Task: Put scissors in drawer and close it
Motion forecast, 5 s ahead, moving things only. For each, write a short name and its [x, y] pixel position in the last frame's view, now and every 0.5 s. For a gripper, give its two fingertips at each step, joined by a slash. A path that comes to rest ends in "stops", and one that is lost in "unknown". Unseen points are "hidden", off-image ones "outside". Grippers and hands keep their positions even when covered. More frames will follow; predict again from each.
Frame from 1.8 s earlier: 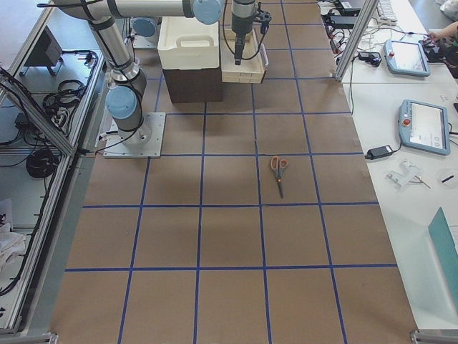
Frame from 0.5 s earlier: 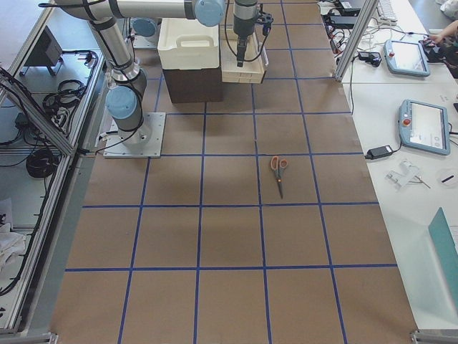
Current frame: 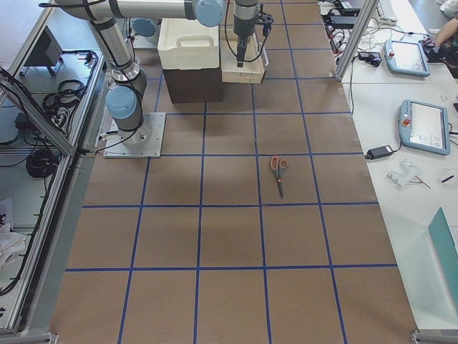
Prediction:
robot's right gripper: [242, 52]/[240, 67] [243, 53]/[240, 67] [245, 57]/[242, 71] [258, 77]/[263, 92] [265, 105]/[278, 119] [268, 131]/[285, 143] [269, 147]/[288, 157] [272, 160]/[293, 165] [270, 168]/[291, 171] [269, 173]/[289, 175] [269, 174]/[288, 176]

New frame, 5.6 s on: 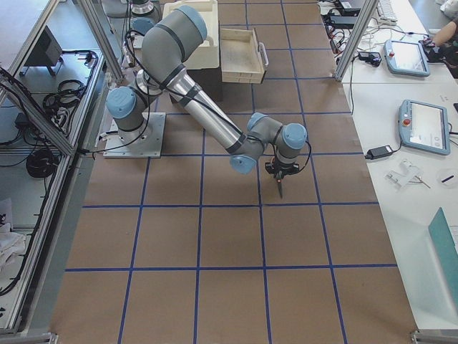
orange-handled scissors: [279, 173] [280, 149] [281, 126] [281, 103] [270, 84] [258, 66] [246, 47] [244, 49] [242, 52] [241, 54] [240, 56]
robot's right gripper: [274, 176]/[281, 177] [275, 175]/[282, 175] [282, 147]/[289, 147] [277, 106]/[284, 104] [266, 73]/[272, 72] [252, 55]/[258, 54] [241, 48]/[247, 47] [236, 48]/[242, 47] [236, 52]/[241, 51] [236, 54]/[242, 53] [233, 52]/[246, 52]

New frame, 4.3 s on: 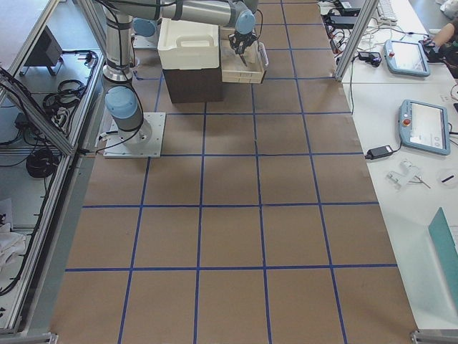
robot's left gripper: outside outside outside outside outside/[258, 6] [267, 21]/[269, 31] [274, 35]/[277, 45] [274, 46]/[277, 57] [270, 56]/[274, 67] [267, 61]/[270, 71] [262, 62]/[266, 72]
robot's right gripper: [236, 53]/[242, 53] [236, 54]/[242, 54] [233, 46]/[251, 48] [245, 35]/[259, 44] [259, 48]/[265, 62] [256, 50]/[259, 65] [250, 48]/[254, 63] [247, 47]/[250, 62] stops

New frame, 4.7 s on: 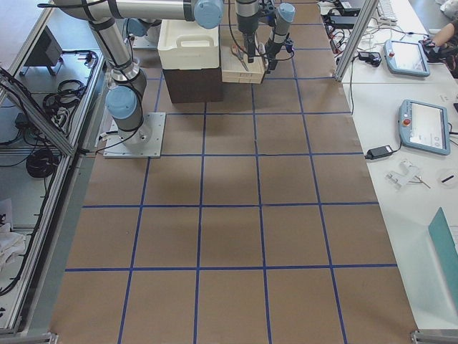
orange-handled scissors: [240, 56] [238, 56] [237, 56] [235, 56] [231, 56] [227, 56] hidden hidden hidden hidden hidden
wooden drawer with white handle: [242, 57] [240, 56] [239, 56] [238, 56] [233, 56] [228, 56] [217, 56] [212, 56] [209, 55] [206, 55] [205, 55]
robot's left gripper: [265, 62]/[268, 72] [262, 61]/[265, 72] [260, 57]/[264, 67] [260, 55]/[263, 65] [259, 50]/[262, 60] [254, 49]/[256, 59] [243, 48]/[245, 59] [235, 46]/[236, 58] [230, 43]/[231, 56] [237, 39]/[238, 51] [250, 14]/[250, 26]
robot's right gripper: [248, 47]/[251, 62] [246, 47]/[249, 62] [245, 49]/[245, 64] [244, 50]/[245, 65] stops

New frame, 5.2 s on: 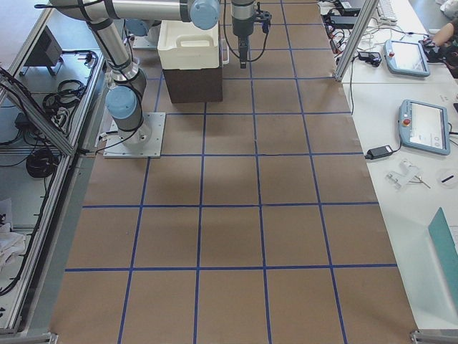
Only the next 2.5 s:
robot's left gripper: [251, 5]/[251, 16] outside outside stops

